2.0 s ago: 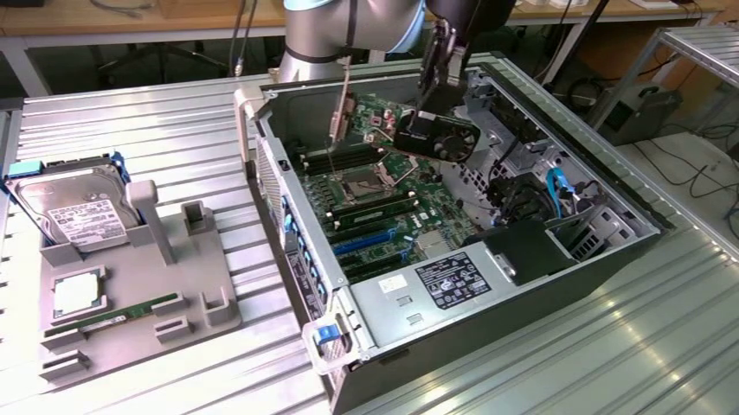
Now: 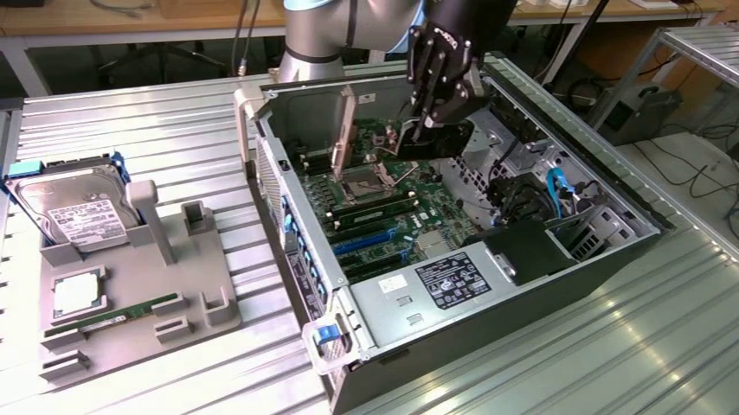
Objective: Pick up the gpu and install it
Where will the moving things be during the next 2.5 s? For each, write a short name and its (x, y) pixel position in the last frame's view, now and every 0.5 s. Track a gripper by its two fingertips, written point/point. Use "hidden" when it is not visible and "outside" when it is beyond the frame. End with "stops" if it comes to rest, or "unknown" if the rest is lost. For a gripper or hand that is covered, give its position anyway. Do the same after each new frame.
graphics card with metal bracket: (408, 133) (408, 136) (405, 142) (402, 149) (397, 156) (394, 160)
gripper: (415, 130)/(421, 139) (415, 132)/(422, 141) (414, 134)/(423, 143) (410, 142)/(418, 151) (405, 150)/(413, 159) (402, 157)/(408, 167)

